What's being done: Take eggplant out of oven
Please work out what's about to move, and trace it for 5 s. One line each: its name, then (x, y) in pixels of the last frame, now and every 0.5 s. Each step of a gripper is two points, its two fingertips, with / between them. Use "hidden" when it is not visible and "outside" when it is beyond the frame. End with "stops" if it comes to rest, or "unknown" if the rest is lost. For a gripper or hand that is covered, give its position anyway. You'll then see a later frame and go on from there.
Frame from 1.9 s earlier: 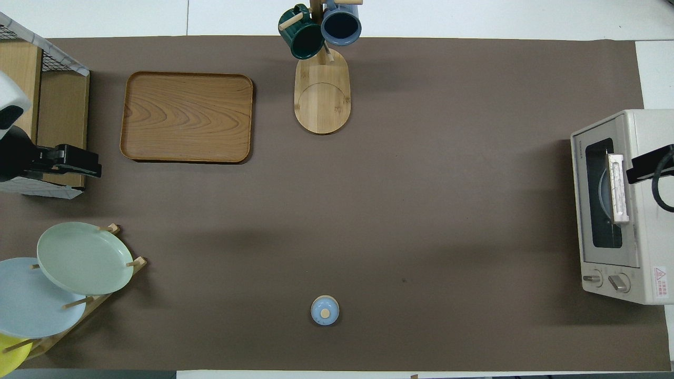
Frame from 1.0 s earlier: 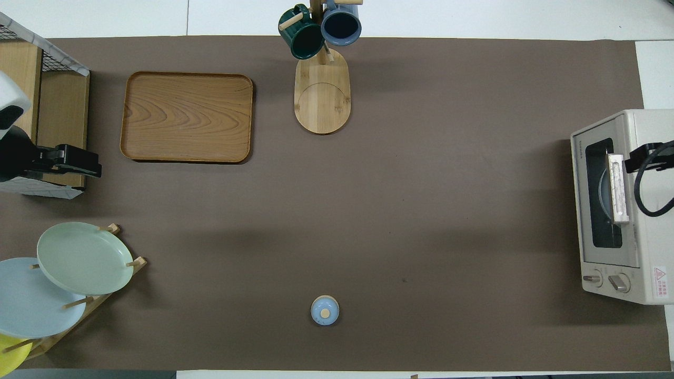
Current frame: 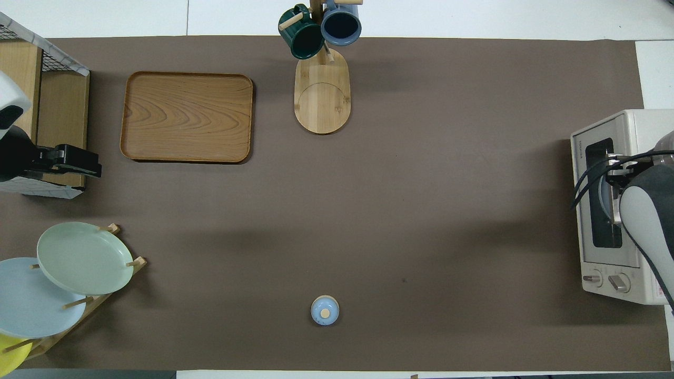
toaster oven door: (608, 192) (597, 192) (576, 194) (555, 196) (548, 198) (547, 198) (547, 198) (547, 198) (547, 198) hidden (547, 198)
light blue plate: (631, 194) hidden hidden hidden hidden hidden hidden (599, 191) hidden hidden (426, 181)
robot's right gripper: (624, 190)/(624, 189) (621, 191)/(620, 191) (558, 189)/(558, 189) (514, 187)/(513, 187) (503, 182)/(502, 182) (552, 189)/(523, 185) (569, 200)/(541, 197) (564, 203)/(554, 202) (551, 198)/(550, 198) (474, 187)/(473, 187) (368, 187)/(367, 187)

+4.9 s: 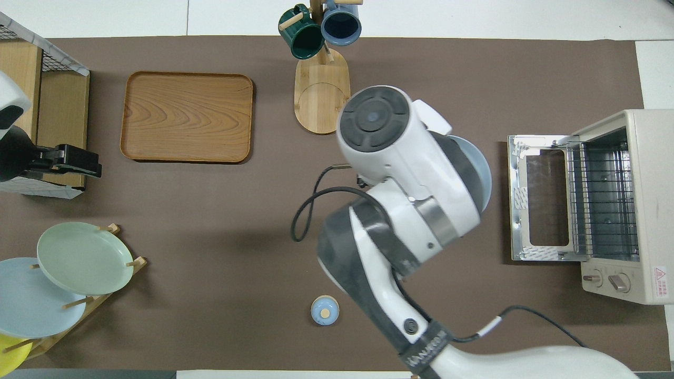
toaster oven door: (547, 198) (547, 198) (547, 198) (547, 198) (547, 198) (547, 198) (547, 198) (575, 194) (600, 192) (608, 192) (608, 192)
light blue plate: (449, 179) (364, 188) (337, 201) stops
dark purple eggplant: hidden (357, 191) (353, 201) hidden (307, 223) stops
robot's left gripper: (93, 169)/(38, 172) (93, 169)/(38, 172) (93, 169)/(38, 172) (93, 169)/(38, 172) (93, 169)/(38, 172) (98, 170)/(43, 171) (108, 175)/(52, 175) (205, 179)/(157, 181) (309, 210)/(268, 213) (326, 220)/(287, 223) (333, 222)/(298, 226)
robot's right gripper: (400, 185)/(399, 185) (313, 191)/(312, 191) (297, 198)/(296, 198) (310, 191)/(290, 187) (422, 169)/(418, 169) (485, 192)/(485, 192) (504, 201)/(504, 201) (525, 197)/(525, 197) (621, 193)/(620, 193) (663, 180)/(627, 180) (668, 181)/(608, 182)

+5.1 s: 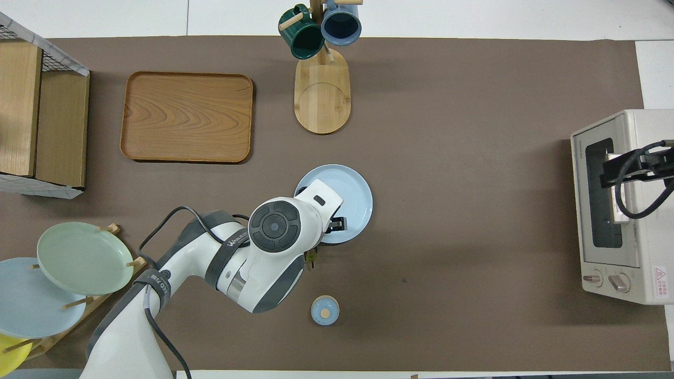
dark purple eggplant: (307, 223) (311, 221) (306, 212) (253, 167) (170, 129) (177, 116) (189, 114) (210, 114) (232, 117) stops
robot's left gripper: (333, 222)/(299, 225) (326, 220)/(306, 222) (320, 216)/(308, 217) (262, 158)/(249, 163) (171, 125)/(159, 129) (185, 112)/(174, 115) (190, 112)/(178, 113) (174, 104)/(136, 111) (108, 129)/(56, 137) (110, 180)/(58, 187) (108, 179)/(56, 186)
robot's right gripper: (666, 181)/(606, 182) outside/(616, 176) stops

